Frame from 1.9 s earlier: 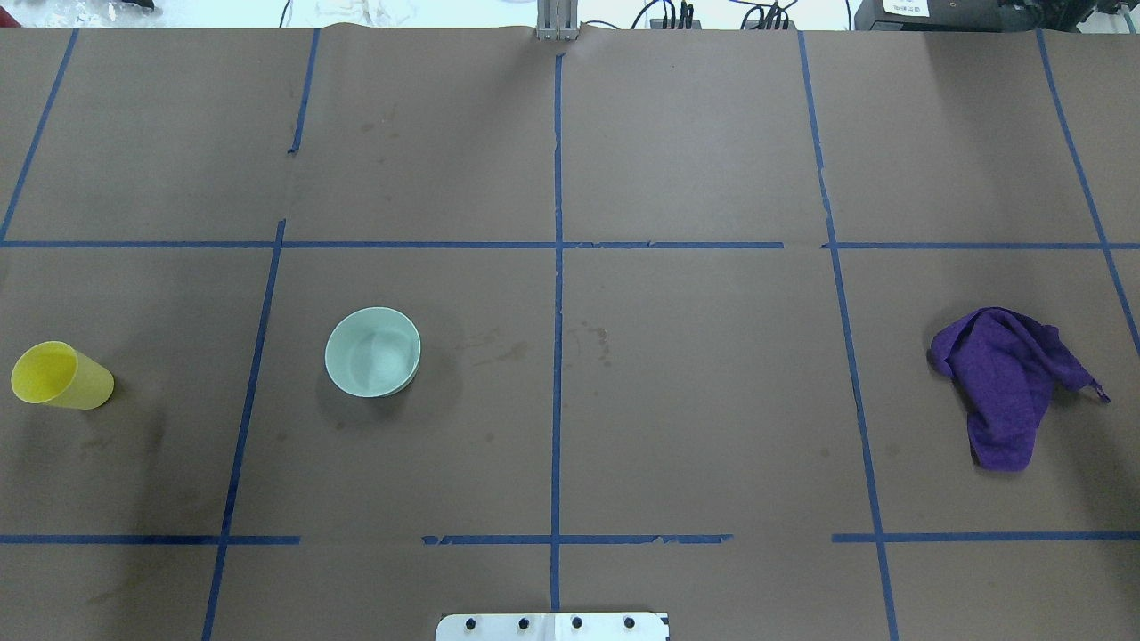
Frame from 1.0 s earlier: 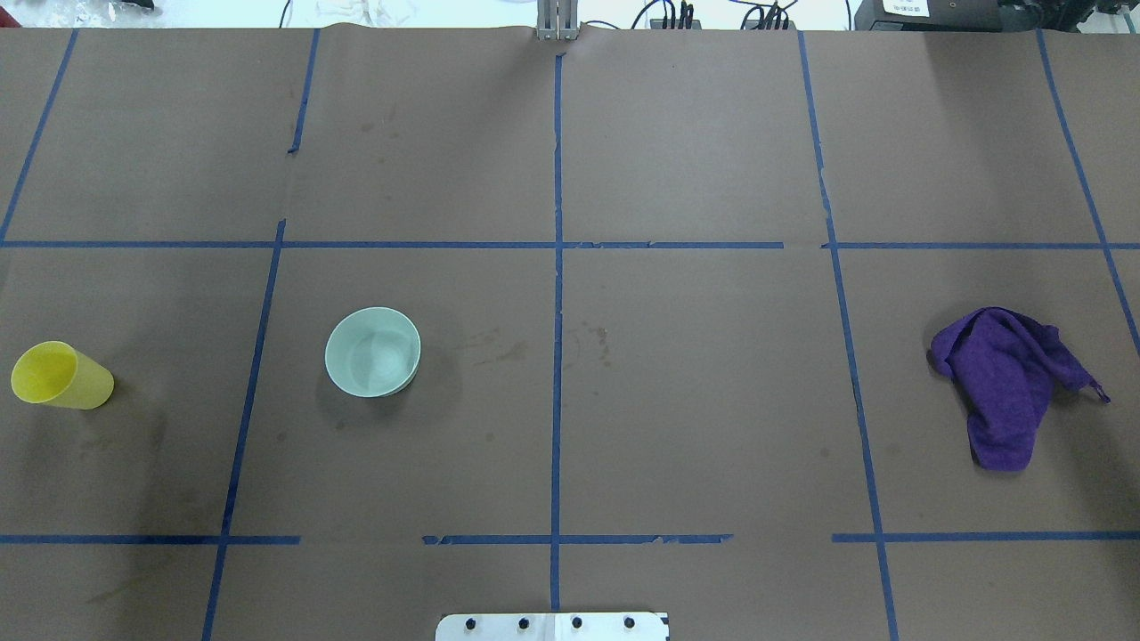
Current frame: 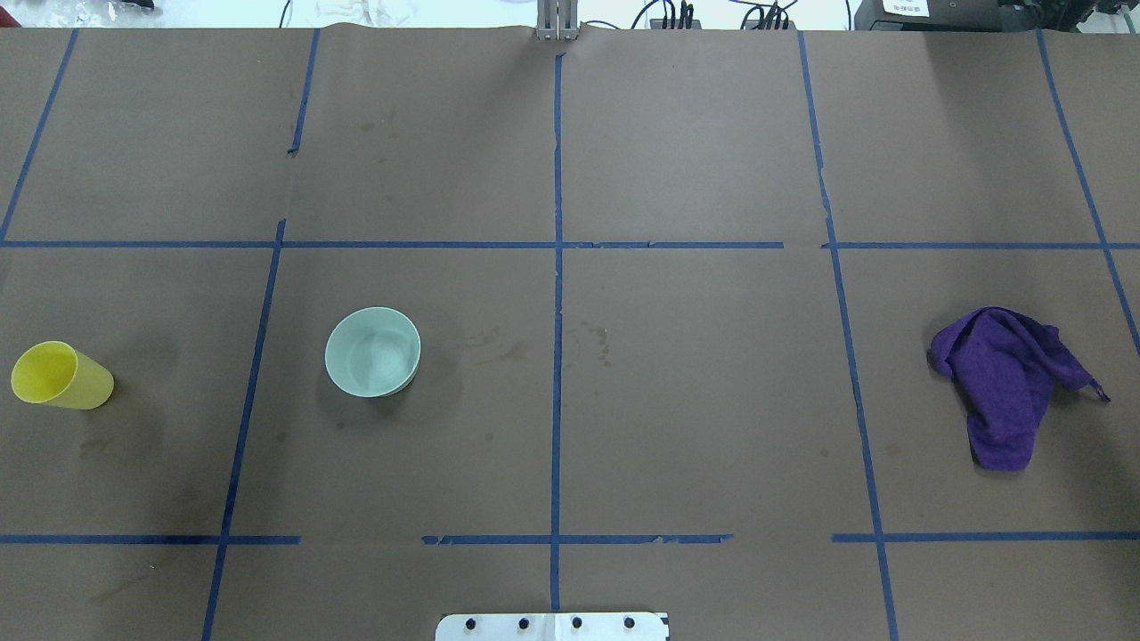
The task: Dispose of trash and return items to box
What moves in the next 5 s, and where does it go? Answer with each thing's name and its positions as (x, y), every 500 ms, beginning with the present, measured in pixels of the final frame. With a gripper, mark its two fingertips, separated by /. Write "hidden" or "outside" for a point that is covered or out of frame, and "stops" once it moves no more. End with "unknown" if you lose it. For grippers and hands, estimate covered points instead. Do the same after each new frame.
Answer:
yellow cup: (62, 376) (62, 376) (62, 376) (63, 376) (60, 371) (39, 337) (17, 303) (5, 285) hidden hidden hidden
robot's left gripper: outside outside outside/(21, 366) outside/(52, 374) (47, 377)/(51, 378) (48, 354)/(51, 354) outside outside outside outside outside
robot's right gripper: outside outside outside outside outside outside (1071, 275)/(1135, 271) (1000, 317)/(1063, 305) (981, 338)/(1042, 318) stops

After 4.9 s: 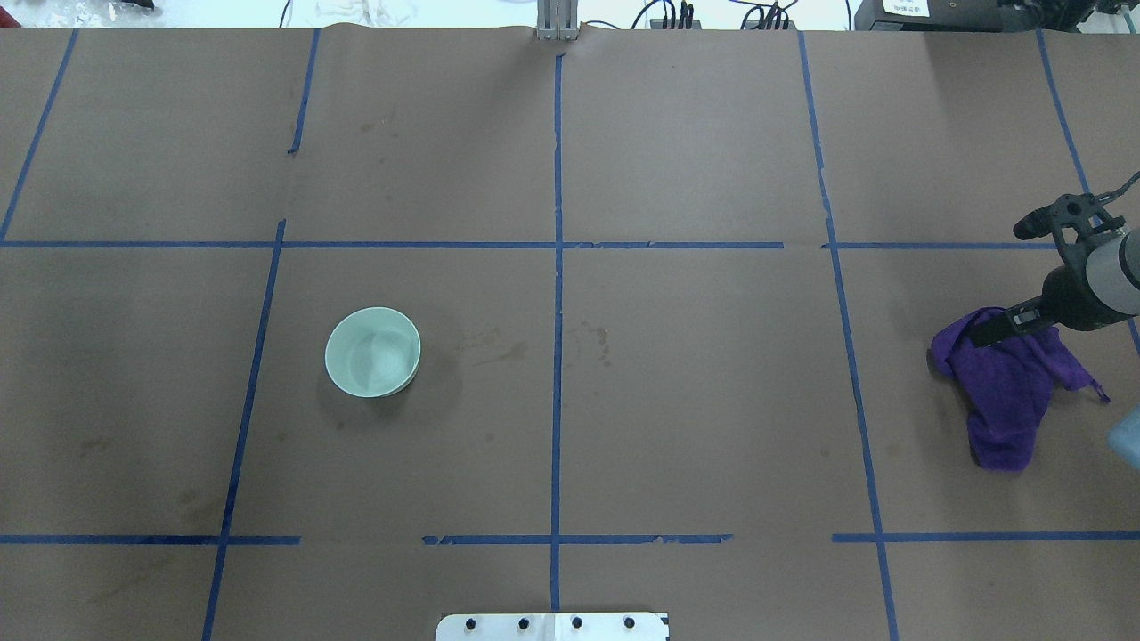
purple cloth: (1008, 379) (1008, 379) (1008, 379) (1008, 379) (1008, 377) (1008, 375) (1005, 354) (1038, 305) (1095, 305) hidden hidden
robot's left gripper: outside outside outside outside outside outside outside outside (22, 149)/(93, 157) (141, 206)/(209, 208) (189, 233)/(257, 232)
robot's right gripper: (976, 341)/(1036, 321) (976, 341)/(1035, 320) (975, 341)/(1034, 321) (976, 348)/(1035, 328) (969, 350)/(1027, 329) (986, 348)/(1013, 338) (1016, 318)/(1017, 318) (1077, 269)/(1078, 268) outside outside outside

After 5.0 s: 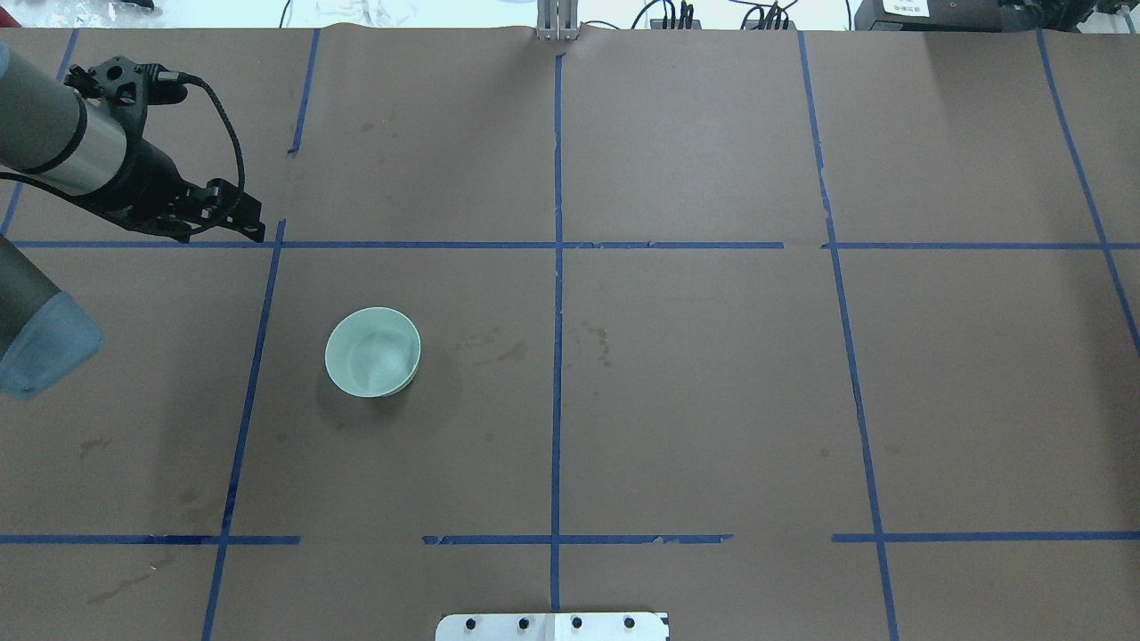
mint green bowl: (372, 351) (372, 351) (372, 351) (372, 351) (377, 352) (379, 354) (284, 266) (94, 187) hidden hidden hidden
robot's left gripper: (192, 234)/(259, 234) (225, 267)/(293, 269) (272, 326)/(339, 329) (303, 345)/(364, 350) (328, 357)/(355, 359) (339, 348)/(341, 348) (257, 264)/(260, 264) (33, 163)/(36, 164) outside outside outside

